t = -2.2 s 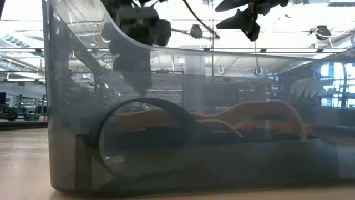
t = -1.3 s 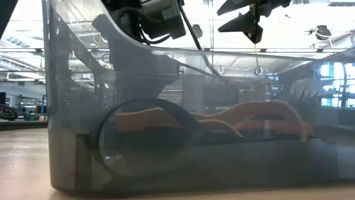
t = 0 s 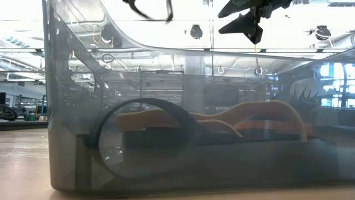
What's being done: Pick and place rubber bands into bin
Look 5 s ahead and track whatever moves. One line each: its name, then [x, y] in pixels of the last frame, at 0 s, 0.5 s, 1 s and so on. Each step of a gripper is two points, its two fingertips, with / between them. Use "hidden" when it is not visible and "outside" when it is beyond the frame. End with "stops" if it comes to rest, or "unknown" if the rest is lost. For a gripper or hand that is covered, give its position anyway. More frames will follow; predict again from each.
translucent grey plastic bin: [201, 114] [201, 114] [201, 114] [201, 114] [201, 114] [201, 114] [201, 114] [201, 114] [201, 114] [201, 114] [192, 114]
wide black rubber band: [150, 8] [165, 44] [180, 80] [191, 106] [194, 114] [194, 114] [194, 114] [194, 114] [194, 114] [194, 114] [184, 116]
left gripper: outside outside [184, 51]/[187, 48] [192, 50]/[195, 32] outside outside outside outside outside outside outside
right gripper: [219, 31]/[217, 16] [219, 32]/[218, 17] [219, 33]/[218, 18] [221, 36]/[220, 21] [222, 39]/[222, 25] [228, 48]/[225, 38] [231, 67]/[226, 61] [229, 92]/[225, 87] [239, 104]/[232, 100] [244, 111]/[237, 108] [241, 113]/[236, 110]

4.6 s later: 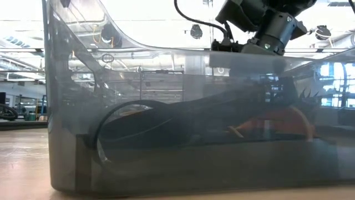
translucent grey plastic bin: [201, 114] [190, 115] [179, 115] [175, 116] stops
wide black rubber band: [194, 114] [182, 116] [170, 119] [165, 120] stops
right gripper: [244, 112]/[237, 109] [241, 113]/[236, 110] [237, 114]/[234, 111] [233, 103]/[231, 100] [229, 85]/[226, 80] [224, 67]/[222, 61] [246, 91]/[242, 85] [267, 114]/[261, 110] [269, 121]/[264, 117] [268, 122]/[266, 119] [239, 66]/[238, 65]

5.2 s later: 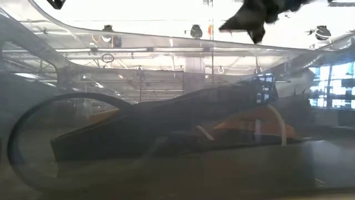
orange rubber band: [219, 31] hidden [216, 79] [225, 78] [234, 88] [236, 96] stops
right gripper: [219, 30]/[219, 28] outside [223, 69]/[220, 66] [223, 69]/[219, 65] outside [187, 28]/[186, 24] [185, 48]/[183, 44] [193, 88]/[188, 84] [207, 118]/[199, 116] [212, 127]/[206, 125] [212, 128]/[209, 126]

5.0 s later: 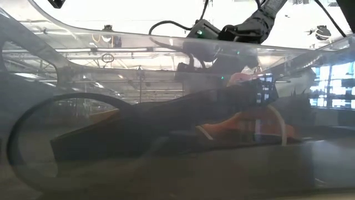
red rubber band: hidden hidden hidden [179, 36] [182, 87] [164, 107] stops
right gripper: [212, 128]/[209, 126] outside outside outside [193, 63]/[190, 59] outside [210, 41]/[206, 39] [237, 82]/[230, 79] [249, 101]/[241, 99] [240, 94]/[233, 91] [238, 101]/[231, 98]

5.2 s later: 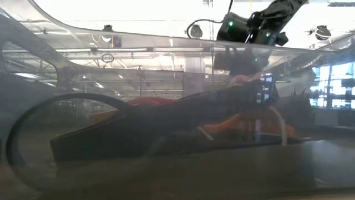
red rubber band: hidden hidden hidden hidden [207, 62] [202, 21] [200, 27] [196, 44] [192, 62] [191, 96] [191, 94]
right gripper: [240, 108]/[233, 105] [247, 127]/[240, 124] [243, 124]/[239, 123] [240, 122]/[237, 121] [215, 74]/[212, 72] outside outside outside [202, 68]/[199, 63] [212, 71]/[204, 62] [224, 49]/[220, 43]

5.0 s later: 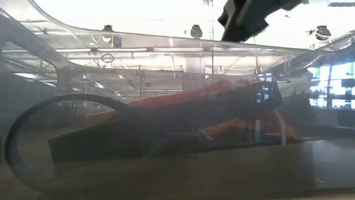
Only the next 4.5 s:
left gripper: outside outside [95, 48]/[101, 46] [105, 92]/[112, 91] [103, 116]/[113, 116] [106, 130]/[116, 130] [109, 133]/[114, 133] outside outside outside
right gripper: [224, 49]/[220, 43] [225, 12]/[226, 0] [225, 16]/[225, 1] [224, 19]/[223, 3] [222, 21]/[221, 6] stops

